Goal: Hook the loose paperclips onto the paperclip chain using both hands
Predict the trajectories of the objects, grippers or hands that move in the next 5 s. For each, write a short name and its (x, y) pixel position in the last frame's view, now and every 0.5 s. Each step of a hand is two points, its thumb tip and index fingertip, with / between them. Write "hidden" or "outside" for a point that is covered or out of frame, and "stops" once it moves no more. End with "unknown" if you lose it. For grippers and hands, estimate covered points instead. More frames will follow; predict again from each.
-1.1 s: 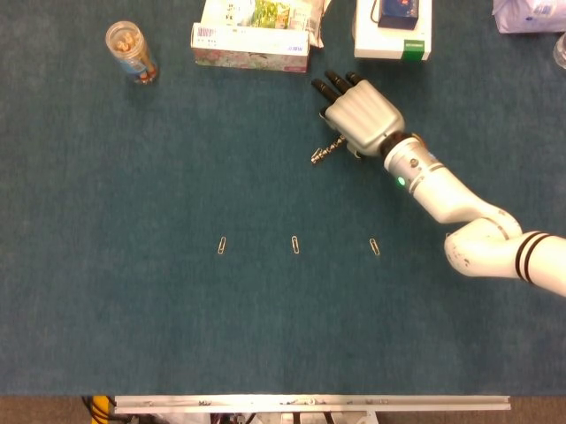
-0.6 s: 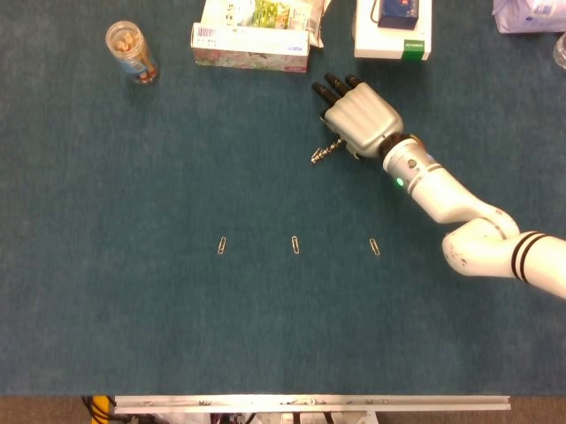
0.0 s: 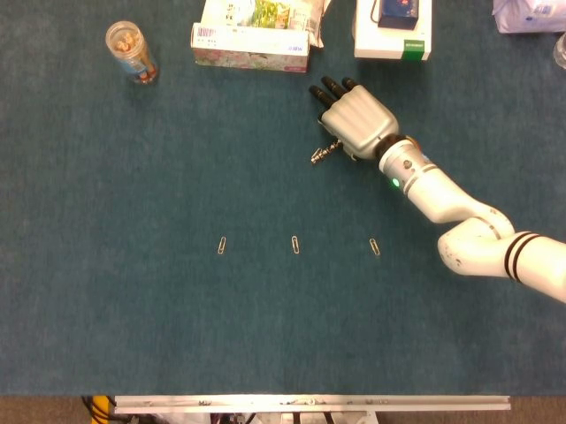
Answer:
beaded metal magnet rod: (332, 148) (332, 148) (333, 148) (329, 148) (328, 148) (326, 150) (327, 155) (343, 171) (375, 195) (400, 217) (404, 229)
five-fingered robot hand: (339, 140)/(332, 131) (338, 140)/(333, 132) (339, 141)/(333, 133) (336, 141)/(330, 133) (334, 143)/(327, 134) (331, 145)/(323, 136) (332, 151)/(324, 142) (347, 167)/(339, 158) (381, 192)/(372, 183) (407, 216)/(398, 205) (410, 227)/(401, 218)

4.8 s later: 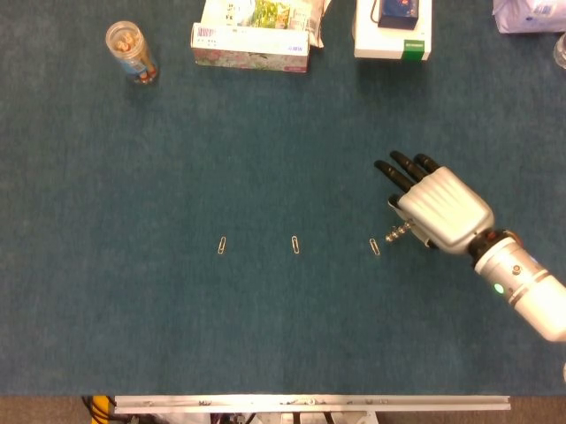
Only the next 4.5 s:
beaded metal magnet rod: (405, 228) (402, 229) (398, 228) (415, 225) (452, 227) (480, 232) (482, 232) (471, 228) (471, 207) (471, 170)
silver paperclip: (374, 246) (374, 246) (377, 245) (398, 242) (433, 242) (460, 248) (462, 248) (451, 243) (449, 220) (465, 184)
silver paperclip: hidden hidden hidden (447, 241) (447, 241) (447, 241) (449, 241) (451, 242) (449, 219) (465, 183)
five-fingered robot hand: (411, 226)/(402, 216) (407, 228)/(398, 219) (403, 227)/(394, 217) (420, 225)/(411, 216) (458, 228)/(450, 218) (485, 233)/(478, 223) (487, 233)/(480, 222) (477, 230)/(470, 219) (477, 208)/(470, 197) (499, 187)/(479, 132)

